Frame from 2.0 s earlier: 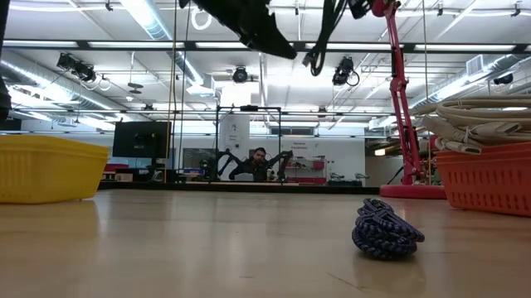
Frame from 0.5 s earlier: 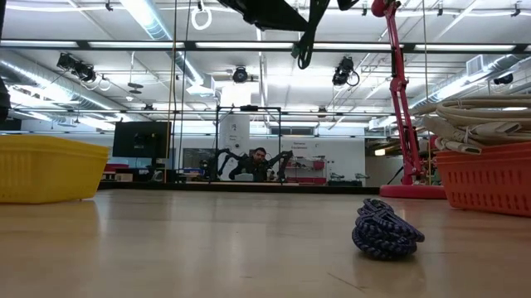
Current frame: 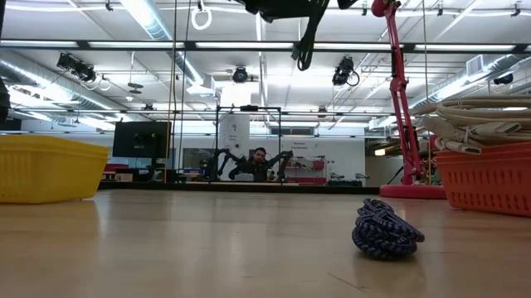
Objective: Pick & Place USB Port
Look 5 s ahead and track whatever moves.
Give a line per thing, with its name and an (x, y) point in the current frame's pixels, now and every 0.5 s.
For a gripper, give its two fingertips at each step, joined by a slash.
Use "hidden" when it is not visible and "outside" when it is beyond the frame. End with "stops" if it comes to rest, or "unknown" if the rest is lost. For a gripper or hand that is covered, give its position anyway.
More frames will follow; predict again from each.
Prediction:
black coiled cable: (314, 17) (312, 11) (310, 22) (254, 50) (189, 67) (110, 66) (46, 86) (34, 122) (54, 131) (57, 136) (58, 137)
robot's left gripper: (314, 12)/(312, 7) outside (320, 1)/(320, 1) (293, 39)/(293, 39) (178, 63)/(178, 63) (112, 61)/(112, 61) (83, 83)/(82, 83) (55, 138)/(55, 138) (78, 136)/(77, 136) (81, 133)/(76, 136) (85, 127)/(81, 129)
robot's right gripper: outside outside outside outside (364, 7)/(359, 15) (363, 14)/(359, 20) (366, 17)/(362, 23) stops

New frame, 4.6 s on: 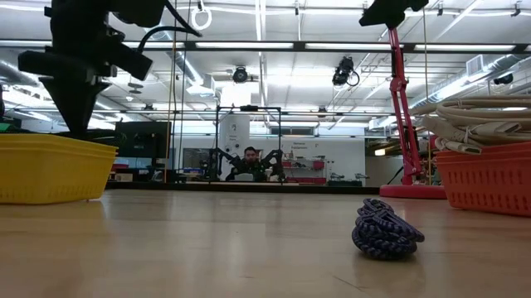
robot's left gripper: (81, 132)/(77, 135) (81, 126)/(77, 129) (62, 127)/(59, 130) (63, 149)/(60, 153) (123, 99)/(123, 100) (208, 50)/(209, 45) (210, 41)/(211, 35) (204, 28)/(207, 19) (205, 18)/(207, 8) (207, 12)/(209, 1) outside
robot's right gripper: (367, 17)/(362, 24) (368, 19)/(363, 25) (371, 19)/(366, 26) (368, 16)/(363, 23) (369, 41)/(364, 47) outside outside outside outside outside outside

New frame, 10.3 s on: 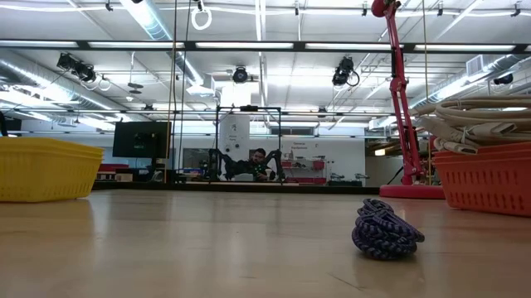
red coiled cable: hidden hidden hidden hidden hidden hidden hidden (158, 17) (114, 50) (57, 90) (15, 124)
robot's left gripper: outside outside outside outside outside outside outside outside (111, 45)/(111, 45) (56, 97)/(56, 97) (5, 117)/(5, 117)

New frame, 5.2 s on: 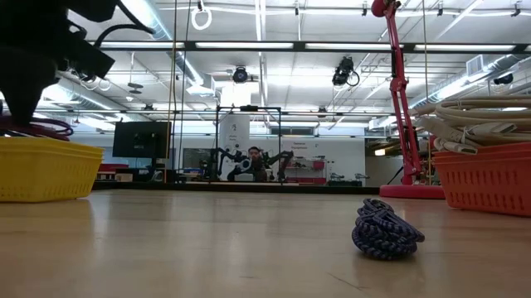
robot's left gripper: (21, 125)/(21, 125) (35, 127)/(34, 130) (102, 106)/(104, 105) (226, 83)/(229, 73) (321, 69)/(328, 58) (309, 55)/(315, 45) (303, 57)/(309, 47) (298, 51)/(304, 40) stops

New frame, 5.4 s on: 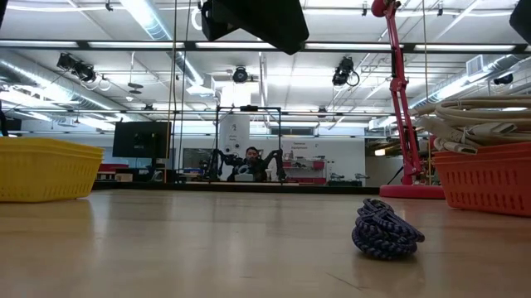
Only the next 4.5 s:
robot's left gripper: (298, 51)/(304, 41) (297, 50)/(303, 39) (297, 49)/(303, 39) (297, 49)/(303, 38) (297, 49)/(303, 39) (297, 49)/(303, 38) (294, 49)/(299, 38) (291, 53)/(297, 43) (285, 57)/(290, 48) (285, 58)/(290, 49)

